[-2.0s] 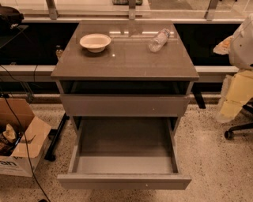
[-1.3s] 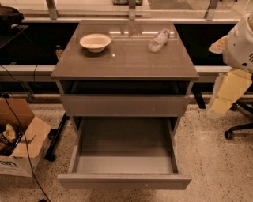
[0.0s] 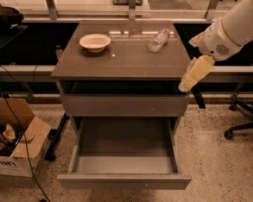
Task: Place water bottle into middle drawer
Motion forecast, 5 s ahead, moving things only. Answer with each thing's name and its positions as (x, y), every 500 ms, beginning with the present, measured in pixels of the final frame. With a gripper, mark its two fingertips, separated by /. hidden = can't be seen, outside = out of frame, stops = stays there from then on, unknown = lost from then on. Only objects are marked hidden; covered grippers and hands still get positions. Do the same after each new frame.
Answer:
robot gripper with yellow fingers: (182, 89)/(190, 42) (171, 85)/(182, 41) (159, 80)/(174, 41) (156, 73)/(175, 38) (157, 67)/(179, 37) (157, 63)/(180, 36) (154, 61)/(178, 36) (144, 54)/(166, 32) (140, 47)/(162, 31) (140, 44)/(161, 31) (141, 43)/(161, 32)

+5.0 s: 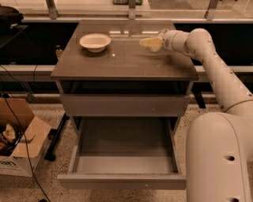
clear plastic water bottle: (159, 40) (156, 38) (153, 35) (153, 35) (153, 35) (156, 34) (158, 35) (157, 49) (155, 63) (154, 69) (152, 74)
robot gripper with yellow fingers: (141, 43)/(161, 32) (145, 41)/(158, 34) (148, 40)/(155, 36) (149, 41)/(156, 36) (149, 40)/(157, 35) (152, 39)/(160, 33) (155, 41)/(163, 33) (160, 60)/(168, 48) (164, 80)/(172, 62) (168, 89)/(173, 67) (165, 94)/(169, 71)

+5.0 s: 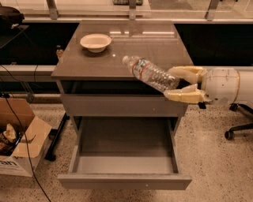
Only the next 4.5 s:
clear plastic water bottle: (152, 74) (147, 94) (142, 115) (144, 126) (145, 133) (145, 137) (143, 140) (139, 145) (135, 150) (131, 151)
robot gripper with yellow fingers: (165, 94)/(169, 71) (161, 111)/(163, 90) (157, 129)/(157, 109) (156, 139)/(157, 122) (156, 144)/(158, 128) (155, 147)/(157, 133) (152, 149)/(154, 135) (148, 153)/(150, 140) (144, 157)/(145, 145) (141, 159)/(143, 148)

